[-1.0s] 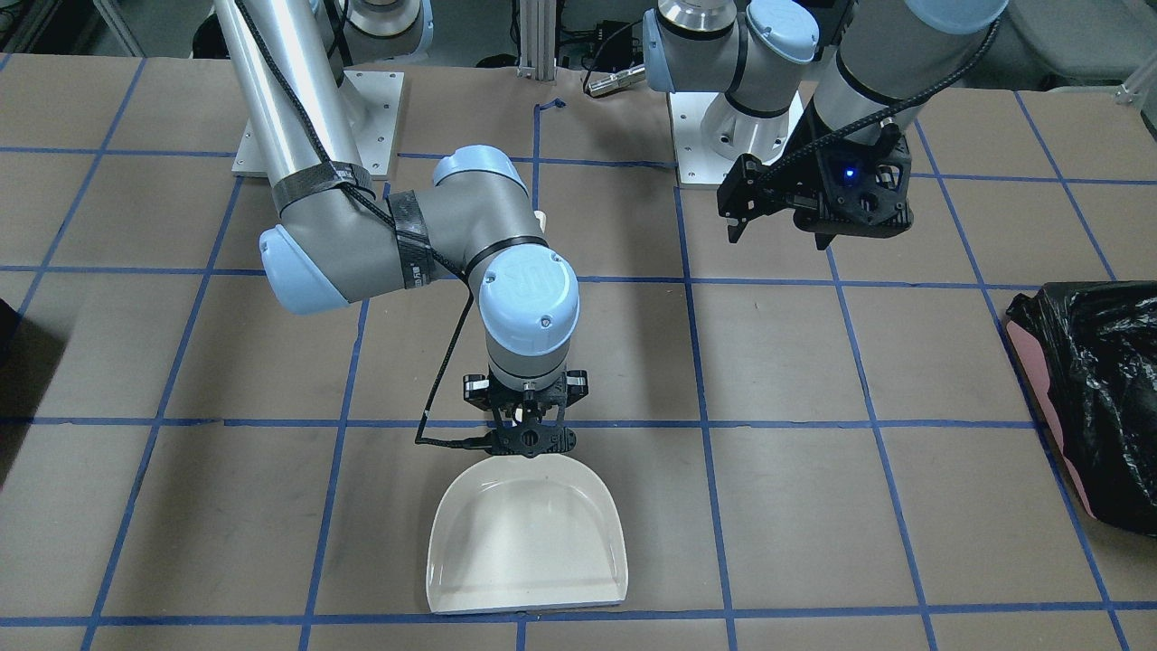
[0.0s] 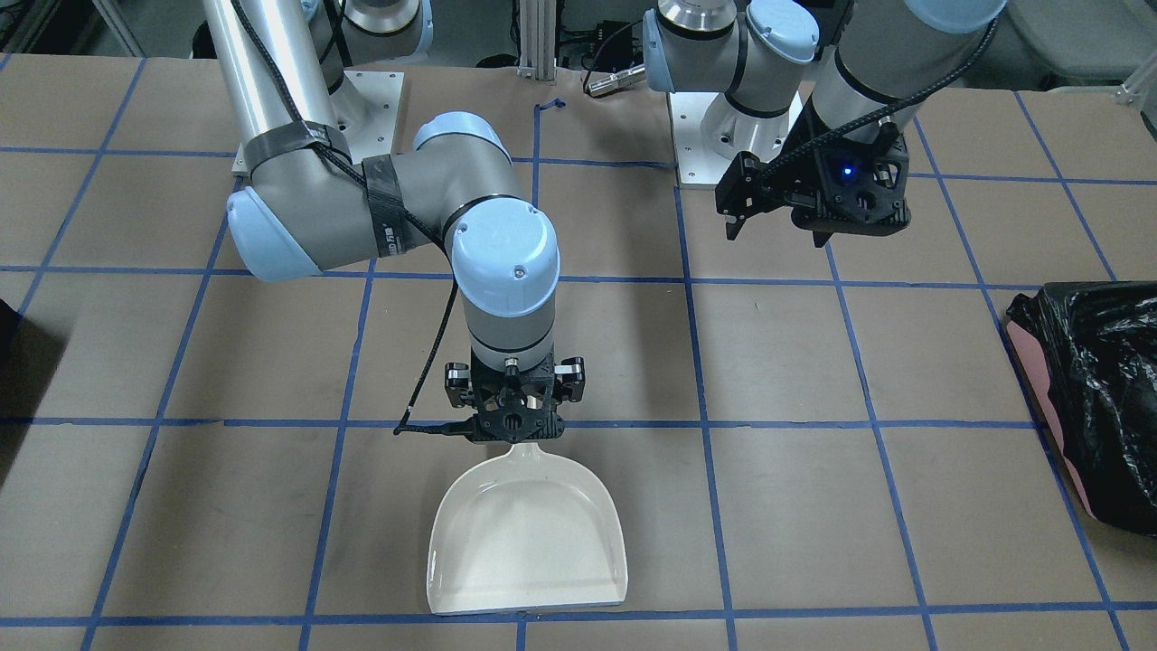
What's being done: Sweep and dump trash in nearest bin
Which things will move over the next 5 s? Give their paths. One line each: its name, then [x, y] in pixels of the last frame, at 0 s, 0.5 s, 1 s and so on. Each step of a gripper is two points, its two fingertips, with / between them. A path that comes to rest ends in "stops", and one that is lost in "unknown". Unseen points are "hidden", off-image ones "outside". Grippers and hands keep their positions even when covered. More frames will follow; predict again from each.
robot's right gripper: [549, 409]/[487, 411] [460, 372]/[379, 376] [350, 311]/[255, 313] [323, 281]/[227, 284] [309, 278]/[213, 282] [317, 277]/[223, 282] [318, 279]/[224, 284] [316, 279]/[221, 284] [313, 270]/[217, 275] stops

